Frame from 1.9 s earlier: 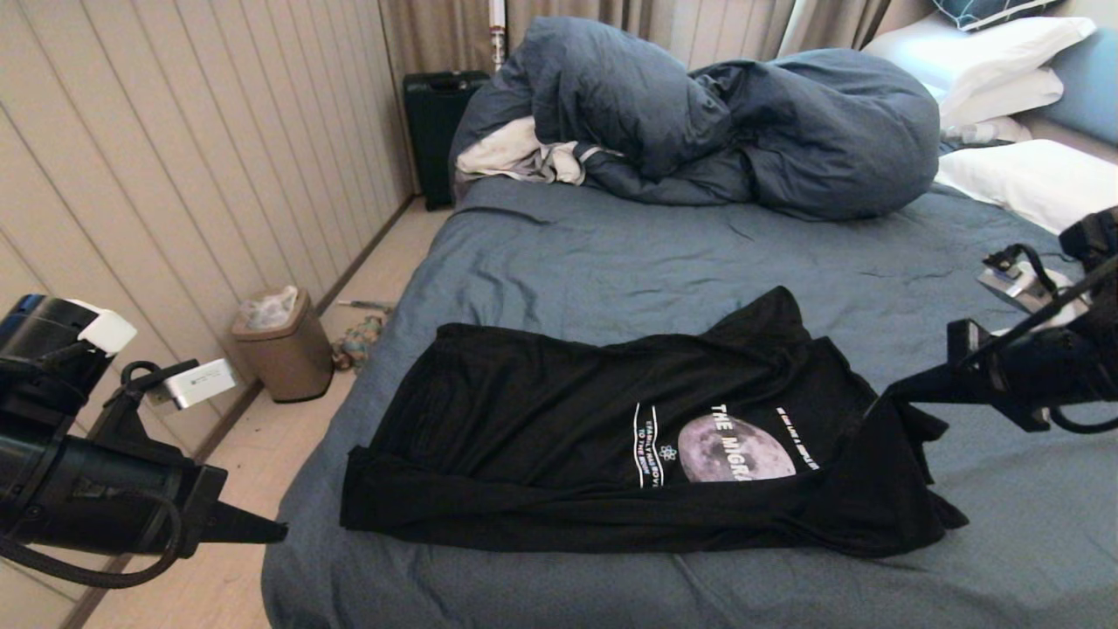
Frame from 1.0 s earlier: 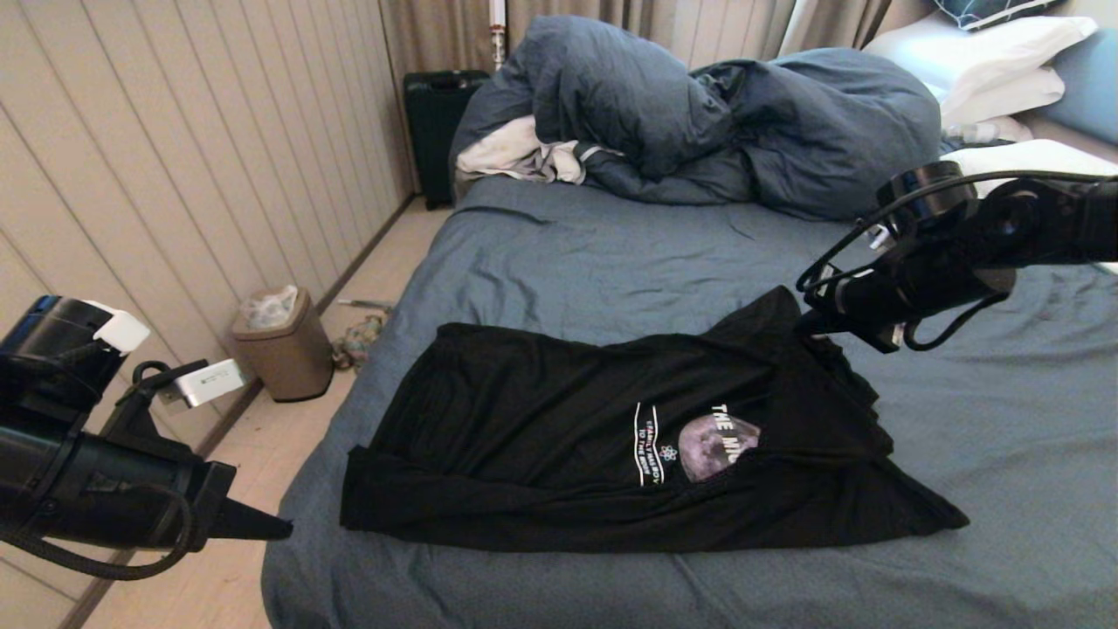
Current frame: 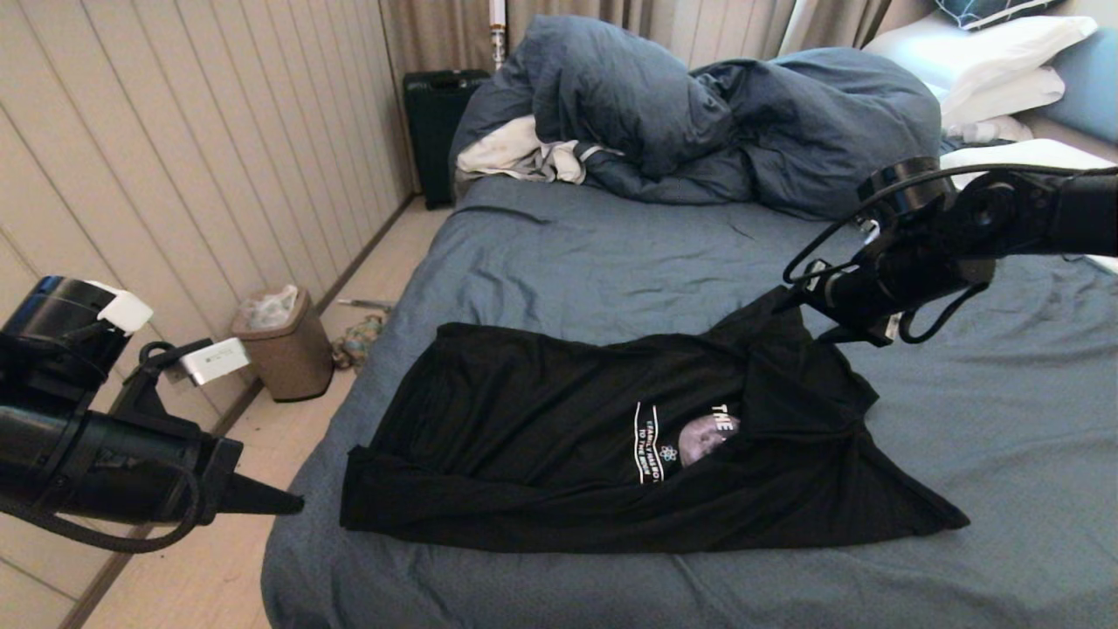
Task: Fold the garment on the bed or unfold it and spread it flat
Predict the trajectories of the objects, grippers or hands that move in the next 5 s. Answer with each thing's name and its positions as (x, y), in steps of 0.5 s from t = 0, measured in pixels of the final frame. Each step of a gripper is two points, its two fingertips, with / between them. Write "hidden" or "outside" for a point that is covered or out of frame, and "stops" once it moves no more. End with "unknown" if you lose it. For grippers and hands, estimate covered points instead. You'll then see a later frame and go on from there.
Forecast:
robot's left gripper: (303, 502)/(304, 502) (336, 454)/(337, 454) (343, 479)/(345, 478) (355, 494)/(356, 494) stops
robot's right gripper: (785, 310)/(831, 338) (820, 393)/(825, 395) (860, 382)/(871, 387) (841, 407)/(898, 428) (804, 411)/(872, 436) (830, 423)/(833, 425) (820, 389)/(823, 390) (762, 328)/(764, 329) (726, 328)/(735, 331) (714, 309)/(761, 327) (736, 282)/(799, 308)

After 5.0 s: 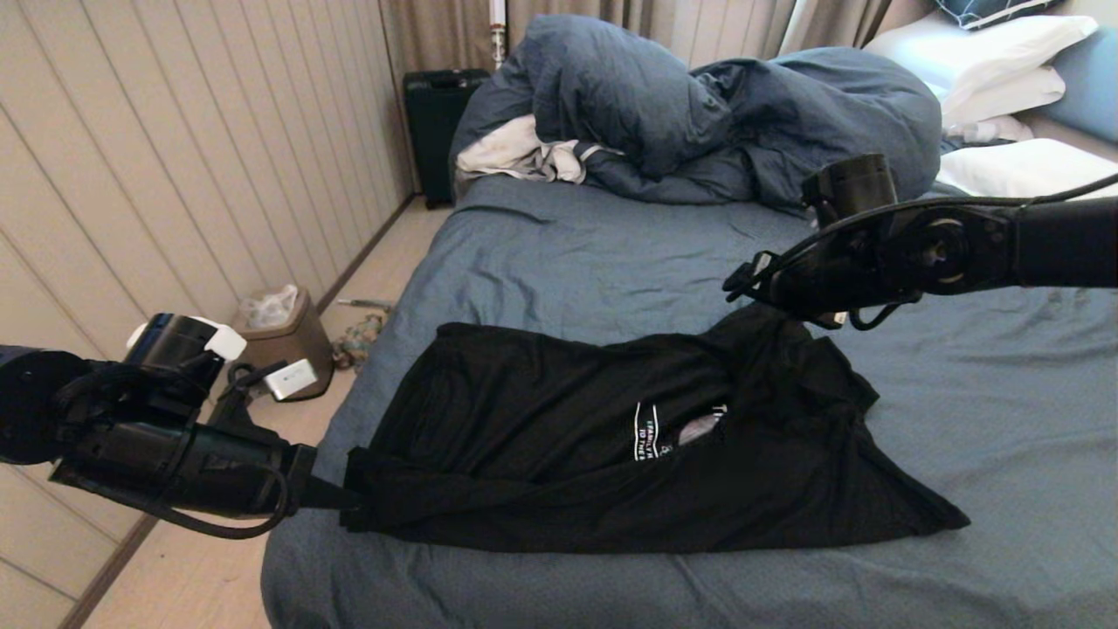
robot's right gripper: (736, 282)/(799, 308) (737, 278)/(805, 305) (770, 365)/(785, 368) (783, 369)/(785, 369) (778, 383)/(781, 383) (754, 353)/(756, 353) (717, 317)/(719, 317) (769, 311)/(771, 312) (885, 410)/(894, 414) (860, 423)/(908, 443) (823, 406)/(882, 428)

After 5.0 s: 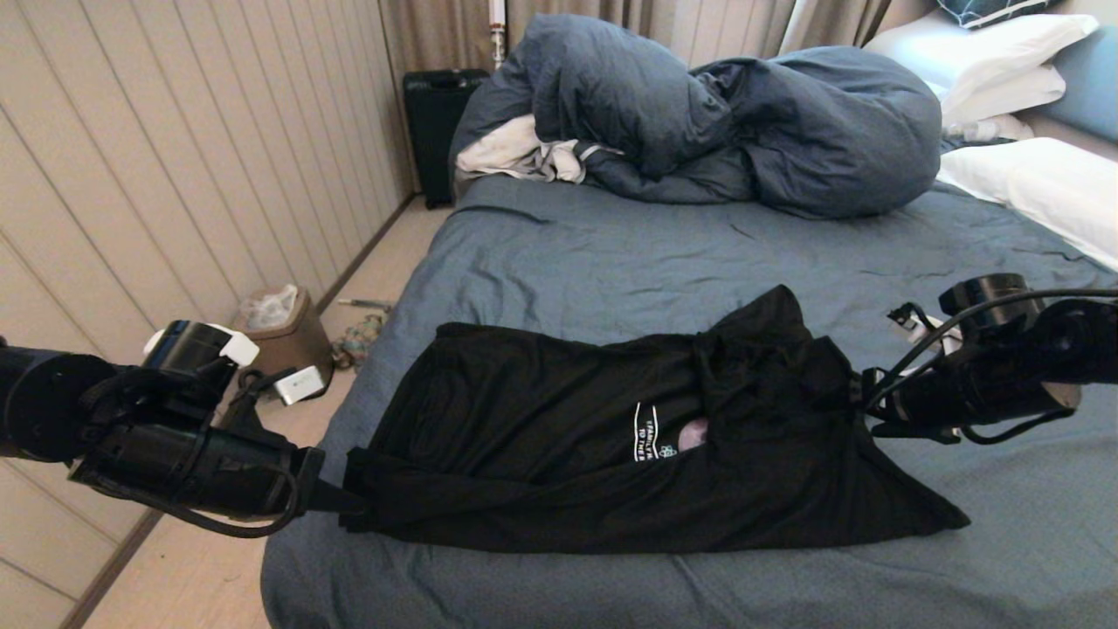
robot's left gripper: (365, 504)/(366, 504) (366, 506)/(368, 506) (367, 508)/(368, 508) (369, 511)/(370, 511) (369, 512)/(370, 512) (368, 511)/(369, 511) (368, 511)/(369, 511) (367, 505)/(369, 505) (377, 509)/(378, 509) (472, 532)/(473, 533) (506, 519)/(507, 520)
robot's right gripper: (823, 406)/(882, 428) (789, 401)/(851, 420) (801, 420)/(840, 432) (838, 443)/(840, 444) (885, 473)/(887, 474) (922, 505)/(925, 506) (909, 504)/(941, 513) (911, 414)/(964, 435) (912, 409)/(914, 411) (905, 435)/(907, 436) (899, 443)/(901, 444)

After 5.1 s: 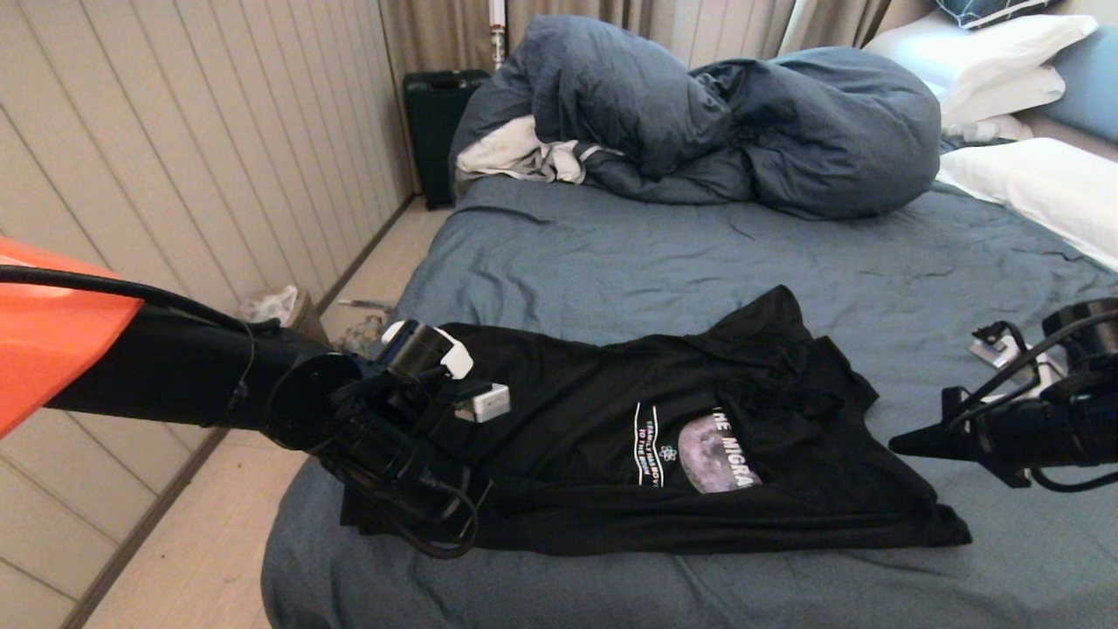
robot's left gripper: (506, 521)/(507, 521) (484, 479)/(485, 479) (447, 408)/(449, 409) (417, 414)/(418, 414) (396, 467)/(397, 467) (380, 464)/(382, 464) stops
robot's right gripper: (899, 444)/(901, 445) (900, 446)/(902, 447) (900, 448)/(902, 450) (901, 454)/(903, 455) (876, 474)/(878, 475) (893, 471)/(895, 472) (852, 445)/(854, 445) (805, 383)/(807, 384) (824, 380)/(826, 381) (934, 435)/(941, 437) (906, 462)/(950, 475)

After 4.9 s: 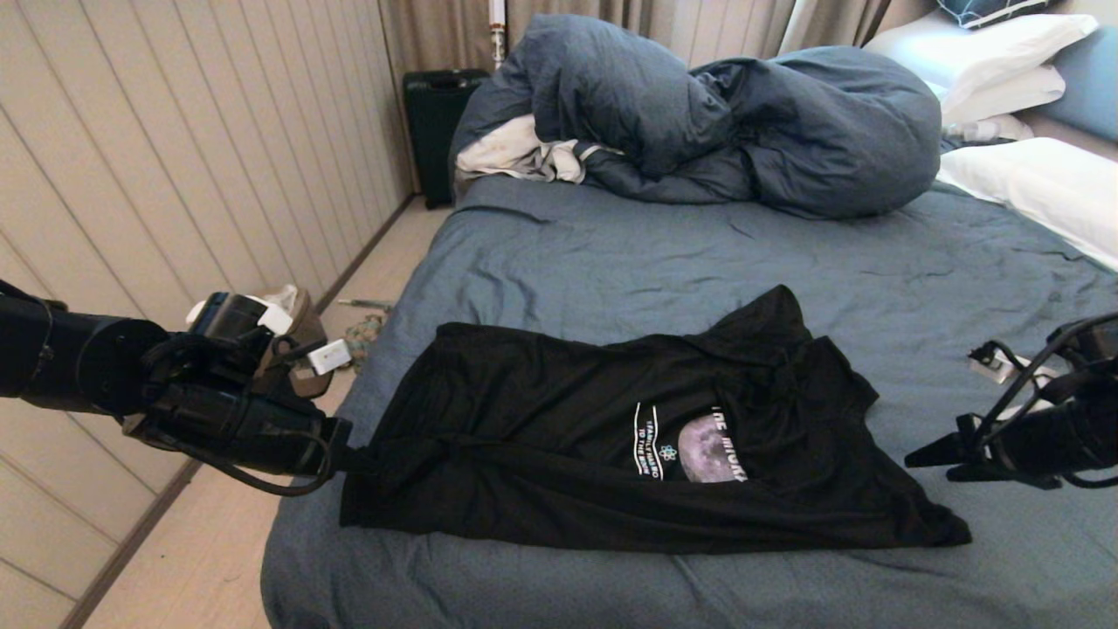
robot's left gripper: (380, 466)/(381, 466) (382, 466)/(383, 466) (383, 469)/(385, 470) (375, 460)/(377, 460) (368, 453)/(383, 453) (358, 447)/(397, 444) (322, 435)/(367, 446) (305, 461)/(347, 490) (345, 500)/(389, 536) (366, 499)/(413, 517) (388, 496)/(437, 506)
robot's right gripper: (912, 461)/(953, 474) (877, 477)/(929, 490) (874, 494)/(913, 502) (891, 503)/(894, 504) (892, 506)/(895, 507) (891, 513)/(895, 514) (891, 517)/(894, 518) (885, 513)/(888, 513) (879, 510)/(882, 511) (882, 495)/(885, 496) (882, 491)/(885, 492)

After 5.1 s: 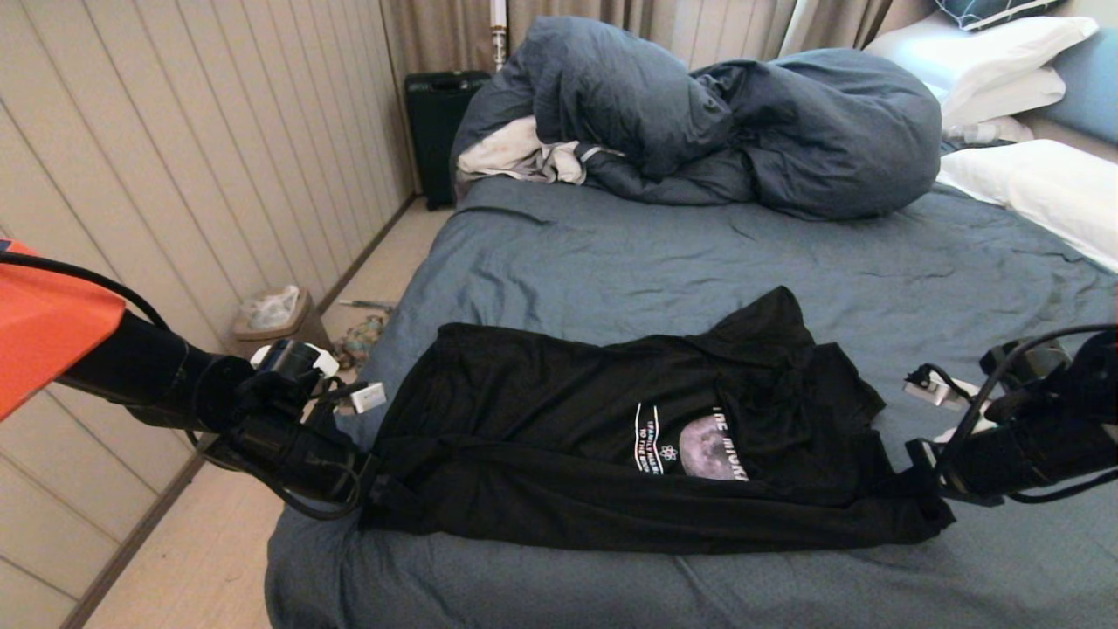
robot's left gripper: (392, 497)/(437, 506) (408, 505)/(431, 510) (429, 514)/(430, 514) (428, 508)/(432, 509) (391, 484)/(423, 489) (320, 446)/(372, 452) (354, 497)/(417, 507) (373, 501)/(440, 507) (383, 488)/(451, 490) (401, 499)/(453, 502) (423, 489)/(425, 489)
robot's right gripper: (882, 491)/(885, 492) (881, 491)/(884, 491) (882, 491)/(885, 492) (883, 490)/(886, 490) (883, 493)/(886, 494) (882, 489)/(885, 489) (885, 489)/(888, 490) (894, 483)/(897, 484) (896, 478)/(899, 479) stops

